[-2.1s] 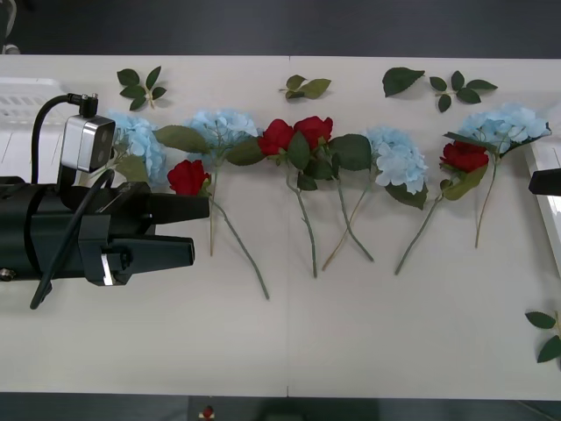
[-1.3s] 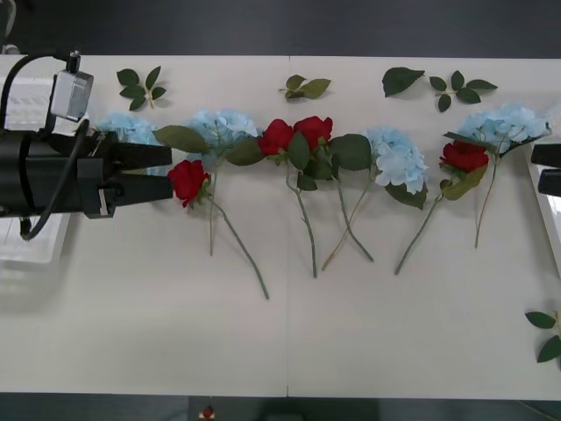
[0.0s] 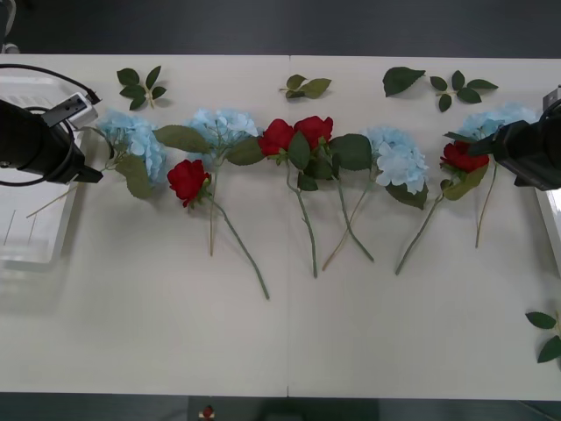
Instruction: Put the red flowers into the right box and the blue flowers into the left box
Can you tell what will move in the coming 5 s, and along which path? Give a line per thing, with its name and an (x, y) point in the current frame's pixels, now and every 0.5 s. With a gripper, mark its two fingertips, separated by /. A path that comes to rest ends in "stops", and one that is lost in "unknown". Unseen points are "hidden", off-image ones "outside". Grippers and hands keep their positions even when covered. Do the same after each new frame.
blue hydrangea: (123, 158) (123, 158) (123, 158) (123, 158) (133, 162) (112, 116) (69, 99) (24, 120) (14, 140) (24, 159) (26, 167)
blue hydrangea: (496, 146) (496, 146) (496, 146) (495, 146) (494, 146) (494, 145) (490, 138) (483, 126) (485, 105) (478, 100) (448, 131)
robot's left gripper: (97, 175)/(72, 142) (101, 190)/(77, 159) (113, 187)/(88, 158) (119, 195)/(97, 171) (111, 183)/(111, 183) (114, 155)/(114, 155) outside outside outside outside (40, 179)/(22, 152)
robot's right gripper: (473, 152)/(515, 179) (495, 154)/(541, 175) (498, 165)/(545, 180) (476, 162)/(520, 176) (477, 170)/(521, 184) (472, 175)/(509, 187) (490, 179)/(490, 179) (478, 171)/(478, 171) (478, 140)/(478, 140) (477, 142)/(477, 142) (429, 173)/(429, 173)

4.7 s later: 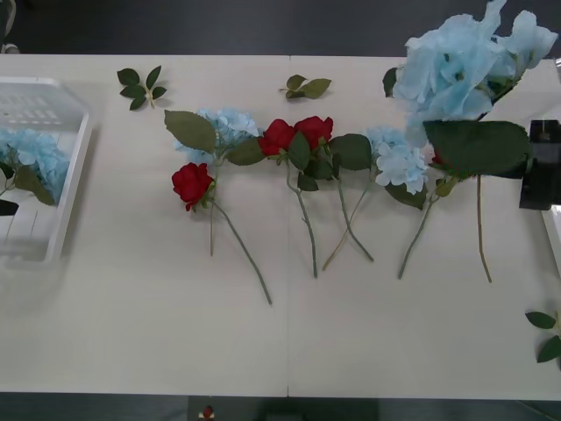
blue hydrangea: (472, 103) (433, 149) (356, 132) (330, 119) (330, 119) (328, 119) (325, 119) (271, 76) (111, 38) (35, 36) (14, 94)
robot's left gripper: (14, 207)/outside (83, 166)/(73, 135) (179, 205)/(189, 181) (240, 285)/(260, 259) (321, 264)/(328, 239) (355, 245)/(354, 227) (355, 231)/(355, 231) (330, 215)/(330, 215) (153, 132)/(153, 132) (11, 147)/(11, 147) outside
robot's right gripper: (462, 155)/(462, 155) (411, 187)/(411, 187) (340, 176)/(340, 175) (314, 167)/(314, 166) (315, 166)/(315, 166) (315, 166)/(315, 166) (316, 165)/(316, 165) (313, 178)/(319, 153) (311, 188)/(323, 149) (355, 181)/(388, 181) (417, 170)/(462, 187)

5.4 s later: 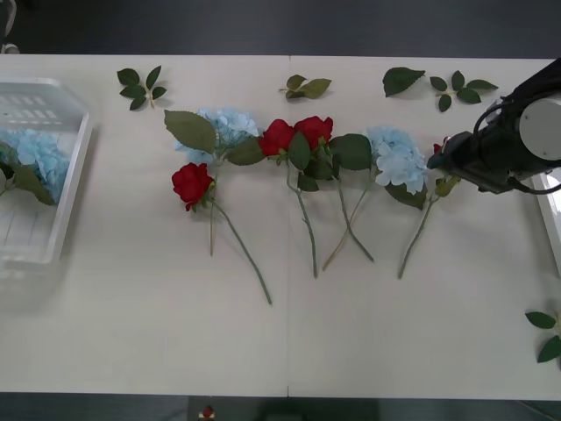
blue hydrangea: (4, 151) (8, 148) (12, 146) stops
red rose: (444, 183) (444, 183) (444, 183) (444, 184) (444, 184) (451, 182) (513, 156) hidden hidden hidden hidden
robot's left gripper: outside outside outside (72, 166)/(54, 145) (186, 212)/(158, 203) (207, 202)/(179, 196) (220, 226)/(192, 242) (208, 211)/(173, 225) (210, 184)/(166, 203) (234, 194)/(186, 207) (230, 209)/(185, 220)
robot's right gripper: (433, 164)/(478, 185) (436, 158)/(477, 181) (434, 169)/(473, 192) (430, 177)/(459, 193) (442, 184)/(443, 184) (447, 179)/(448, 179) (530, 147)/(531, 147) outside outside outside outside

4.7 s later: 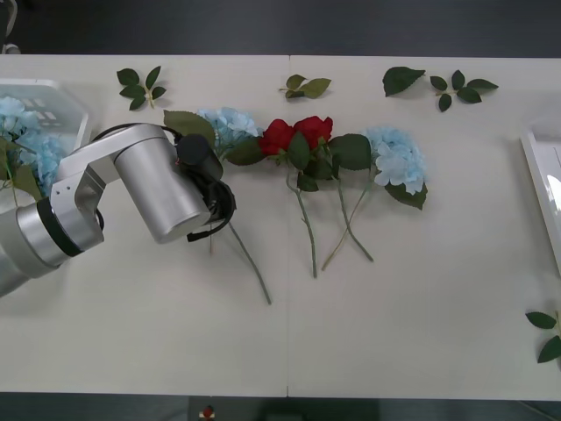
blue hydrangea: (215, 151) (215, 151) (213, 150) (208, 140) (185, 115) (176, 126) (202, 168) stops
blue hydrangea: (382, 175) (382, 175) (382, 175) (382, 175) (382, 175) (382, 175) (382, 175) (382, 175) (382, 175) (399, 147) (415, 125)
red rose: (209, 210) (209, 210) (205, 214) (191, 209) (157, 191) (143, 204) (166, 240) stops
red rose: (328, 167) (328, 167) (328, 167) (328, 167) (328, 167) (328, 167) (328, 167) (328, 167) (328, 167) (339, 156) (336, 163)
robot's left gripper: (231, 205)/(184, 217) (231, 211)/(187, 223) (218, 212)/(195, 219) (211, 215)/(210, 215) (165, 194)/(164, 194) (165, 198)/(147, 199) (182, 200)/(131, 202) (183, 226)/(134, 220) (189, 251)/(144, 241) (199, 255)/(156, 245) (201, 234)/(154, 225)
robot's right gripper: outside outside (502, 165)/(559, 176) (397, 196)/(446, 216) (357, 185)/(400, 207) (355, 172)/(395, 195) (350, 178)/(389, 199) (354, 183)/(377, 197) (365, 189)/(365, 189) (386, 171)/(386, 172) (412, 142)/(413, 142)

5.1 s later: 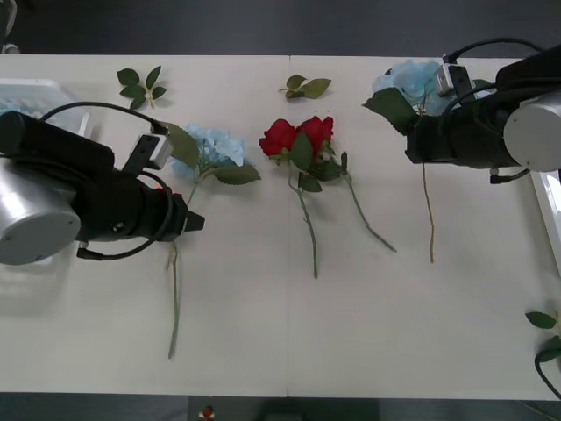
blue hydrangea: (418, 121) (419, 124) (422, 114) (370, 113) (345, 106) (327, 98) (316, 93) (294, 86) (241, 70) (175, 51) (123, 63)
robot's left gripper: (198, 223)/(151, 212) (209, 196)/(177, 170) (206, 222)/(202, 187) (240, 283)/(259, 257) (310, 292)/(324, 266) (333, 273)/(338, 255) (338, 254)/(338, 253) (330, 249)/(330, 249) (280, 218)/(280, 218) (148, 164)/(148, 164) (48, 141)/(47, 141)
robot's right gripper: (413, 145)/(413, 145) (409, 161)/(410, 161) (404, 164)/(404, 164) (351, 169)/(351, 169) (293, 169)/(293, 168) (289, 163)/(289, 163) (289, 163)/(289, 163) (288, 163)/(291, 158) (279, 177)/(298, 148) (281, 182)/(299, 152) (343, 199)/(376, 177)

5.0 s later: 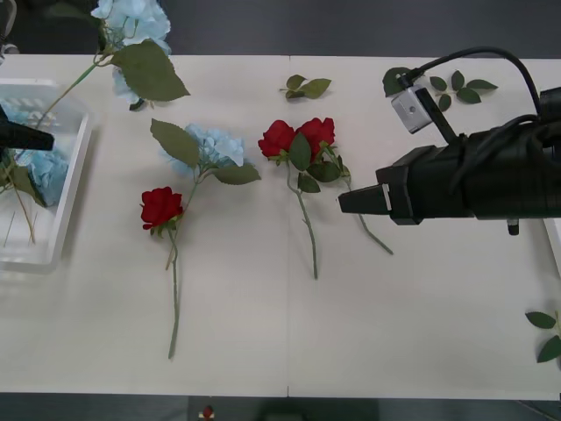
blue hydrangea: (123, 63) (21, 72) (10, 139) (26, 149) stops
red rose: (333, 167) (333, 167) (333, 167) (333, 167) (332, 166) (367, 144) (440, 103) hidden hidden hidden hidden
robot's left gripper: (48, 141)/(47, 141) outside outside outside outside (18, 194)/outside (159, 229)/(126, 217) (175, 235)/(135, 228) (197, 230)/(156, 223) (186, 253)/(145, 243) (194, 255)/(154, 245)
robot's right gripper: (343, 199)/(376, 177) (341, 169)/(381, 155) (329, 176)/(369, 165) (318, 179)/(353, 170) (334, 172)/(335, 172) (345, 165)/(346, 165) (468, 117)/(468, 117) outside outside outside outside

